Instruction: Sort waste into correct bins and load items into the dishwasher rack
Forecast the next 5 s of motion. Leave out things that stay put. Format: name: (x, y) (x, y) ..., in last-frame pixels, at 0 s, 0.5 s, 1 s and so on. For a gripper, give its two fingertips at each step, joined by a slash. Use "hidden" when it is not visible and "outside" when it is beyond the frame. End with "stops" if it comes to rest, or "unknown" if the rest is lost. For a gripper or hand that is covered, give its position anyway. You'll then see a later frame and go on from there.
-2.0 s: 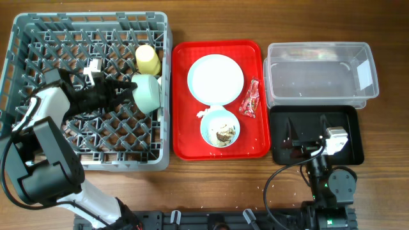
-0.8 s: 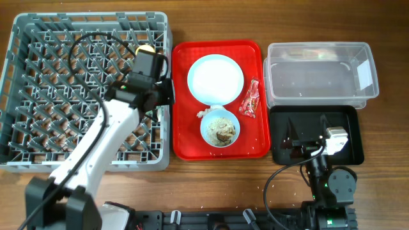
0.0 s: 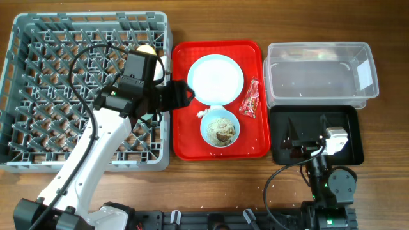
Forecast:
light blue plate: (215, 80) (215, 80) (215, 80) (207, 53) (167, 21) (100, 46) (114, 48) stops
robot's left gripper: (174, 99)/(193, 94) (190, 85)/(199, 83) (190, 83)/(198, 81) (196, 78)/(196, 78) (55, 13)/(55, 13) (75, 33)/(75, 33) (91, 31)/(99, 32) (155, 55)/(182, 53) (189, 71)/(215, 71) stops
robot's right gripper: (288, 118)/(321, 116) (288, 118)/(321, 116) (288, 118)/(321, 116) (288, 118)/(321, 116) (288, 118)/(321, 116) (288, 118)/(321, 116) (288, 118)/(321, 116) (289, 118)/(321, 116) (288, 118)/(321, 116) (287, 120)/(310, 124) (264, 108)/(266, 109)

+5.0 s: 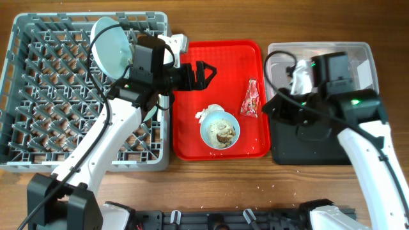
light blue bowl: (220, 130) (220, 130) (220, 130) (220, 130) (221, 127) hidden (313, 125) (312, 127) (309, 125) (305, 124) (301, 125)
rice and food scraps: (222, 134) hidden (222, 134) (222, 133) (223, 130) hidden (320, 131) (324, 139) (319, 141) (314, 141) (312, 140)
robot's right gripper: (264, 108)/(266, 109) (197, 137)/(206, 134) (187, 139)/(201, 131) (199, 137)/(206, 133) (206, 132)/(206, 132) (291, 116)/(291, 116) (312, 112)/(312, 112) (311, 110)/(311, 110) (314, 109)/(314, 109) (311, 112)/(311, 112) (309, 116)/(309, 116)

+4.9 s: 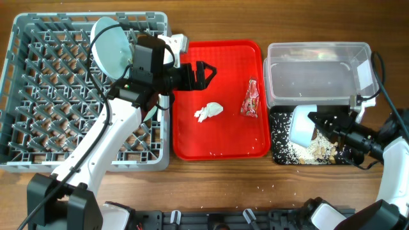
light blue bowl: (303, 125) (294, 125) (285, 126) (276, 126) (309, 116) (246, 127) (291, 119) (304, 130) (238, 131) (226, 130) (227, 130)
robot's right gripper: (310, 115)/(310, 115) (309, 111)/(309, 111) (310, 111)/(310, 111) (268, 126)/(268, 126) (280, 114)/(280, 114) (225, 128)/(225, 128) (258, 108)/(258, 108) (304, 122)/(304, 122) (214, 134)/(214, 133) (225, 115)/(260, 110) (267, 118)/(303, 124)

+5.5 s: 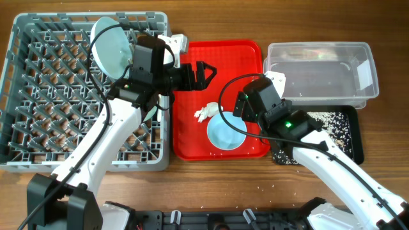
robot's left gripper: (190, 71)/(215, 71) (190, 71)/(215, 71) (209, 82)/(210, 82) (167, 112)/(173, 111) (163, 117)/(172, 115) (163, 114)/(173, 112) (172, 112)/(184, 110) (212, 131)/(215, 131) (239, 129)/(246, 130) (242, 134)/(247, 135) (242, 137)/(243, 138)
robot's right gripper: (241, 98)/(273, 104) (241, 98)/(273, 104) (241, 98)/(273, 103) (241, 98)/(273, 103) (297, 91)/(328, 108) (323, 97)/(352, 119) (318, 85)/(345, 107) stops

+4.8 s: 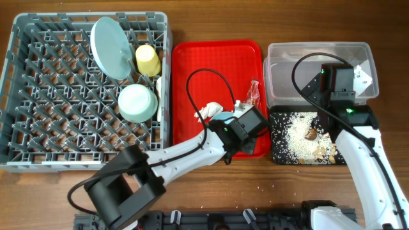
light blue bowl: (227, 130) hidden hidden (150, 108) (141, 135) (139, 141) stops
robot's left gripper: (242, 136)/(247, 138) (239, 126)/(239, 126) (155, 107)/(155, 107) (143, 99)/(143, 99) (130, 121)/(130, 121) (110, 122)/(110, 111) (129, 126)/(129, 126) (131, 139)/(131, 139) (133, 129)/(134, 129) (125, 121)/(132, 117) (108, 107)/(137, 91)

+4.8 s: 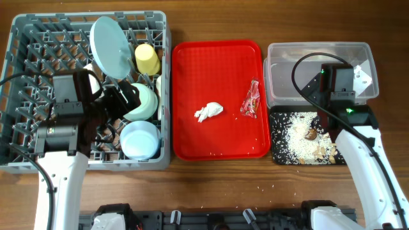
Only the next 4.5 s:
robot's right gripper: (318, 85)/(345, 106) (318, 85)/(345, 106) (319, 79)/(344, 102) (286, 84)/(308, 105) (247, 111)/(247, 111) (203, 117)/(210, 117) (196, 114)/(218, 117) (198, 117)/(226, 120) (201, 107)/(228, 115) (209, 111)/(210, 111)

